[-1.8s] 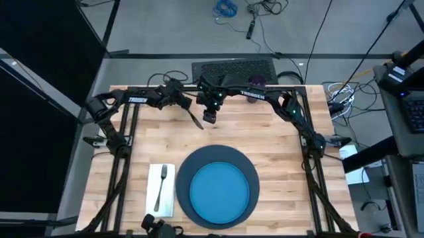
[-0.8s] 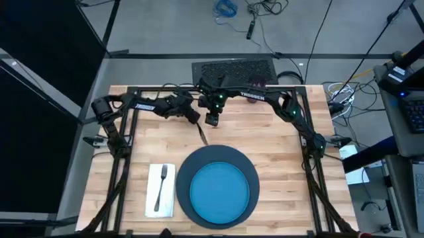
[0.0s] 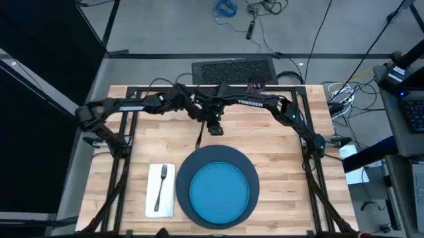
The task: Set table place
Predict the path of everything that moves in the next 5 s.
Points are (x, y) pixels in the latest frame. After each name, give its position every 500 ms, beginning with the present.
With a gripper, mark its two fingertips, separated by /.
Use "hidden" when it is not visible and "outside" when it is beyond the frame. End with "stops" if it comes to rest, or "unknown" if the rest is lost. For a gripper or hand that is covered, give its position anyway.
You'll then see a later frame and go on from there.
left gripper: (197, 117)/(202, 110) (164, 109)/(166, 102) (160, 118)/(162, 114) (160, 118)/(163, 114) stops
right gripper: (208, 123)/(206, 114) (201, 128)/(205, 120) (201, 128)/(205, 122) (200, 130)/(203, 125) (199, 131)/(202, 127) (200, 130)/(203, 127) (200, 128)/(203, 124) (199, 125)/(204, 118) (201, 123)/(204, 116) (203, 124)/(206, 118) (206, 125)/(207, 119)

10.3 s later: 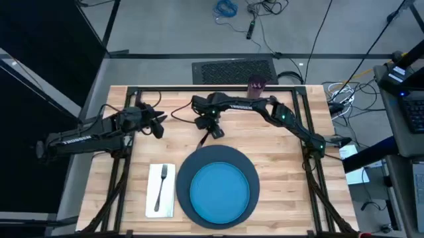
metal table knife: (209, 132) (211, 132) (211, 132) (208, 132) (204, 132) (204, 131) (205, 131) (212, 131) (214, 127) (217, 123) (217, 123)
right gripper: (209, 130)/(213, 126) (211, 131)/(212, 127) (211, 132)/(212, 127) (211, 132)/(211, 127) (211, 132)/(209, 127) (210, 131)/(209, 127) (210, 131)/(210, 127) (215, 132)/(215, 128) (221, 127)/(222, 122) (228, 122)/(229, 116) (235, 112)/(235, 110)

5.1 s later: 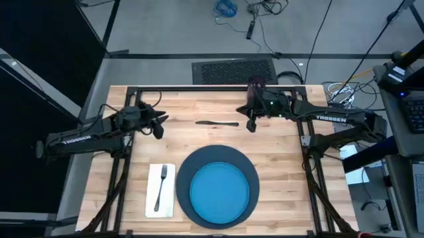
metal table knife: (217, 123) (217, 123) (217, 123) (217, 123) (217, 123) (217, 123) (218, 124) (219, 124) (220, 123) (222, 124) (228, 129)
right gripper: (236, 110)/(237, 108) (215, 112)/(216, 106) (223, 126)/(225, 117) (224, 126)/(226, 118) (226, 126)/(227, 120) (227, 126)/(228, 121) (228, 126)/(229, 123) (228, 126)/(229, 124) (228, 127)/(229, 124) (230, 129)/(231, 126) (234, 134)/(235, 130)

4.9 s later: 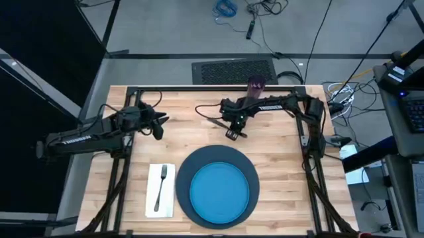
metal table knife: (227, 128) (233, 135) (244, 145) (255, 157) (263, 174) (264, 181) stops
left gripper: (167, 120)/(170, 117) (167, 120)/(170, 117) (167, 119)/(170, 117) (168, 118)/(169, 115) (171, 113)/(168, 109) stops
right gripper: (233, 132)/(235, 129) (237, 139)/(239, 136) (247, 150)/(250, 148) (257, 163)/(260, 161) (264, 180)/(266, 179) (264, 187)/(267, 186) (263, 187)/(266, 187) (262, 188)/(265, 187) (263, 188)/(267, 187) (262, 188)/(269, 186) (260, 182)/(266, 180)

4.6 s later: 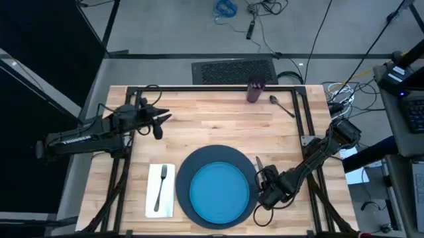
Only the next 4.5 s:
right gripper: (262, 188)/(269, 186) (260, 180)/(266, 178) (258, 173)/(262, 171) (255, 165)/(259, 163) (256, 166)/(259, 164) (256, 167)/(259, 165) (256, 167)/(260, 165) (257, 163)/(260, 160) (257, 143)/(260, 140) (257, 123)/(260, 119)

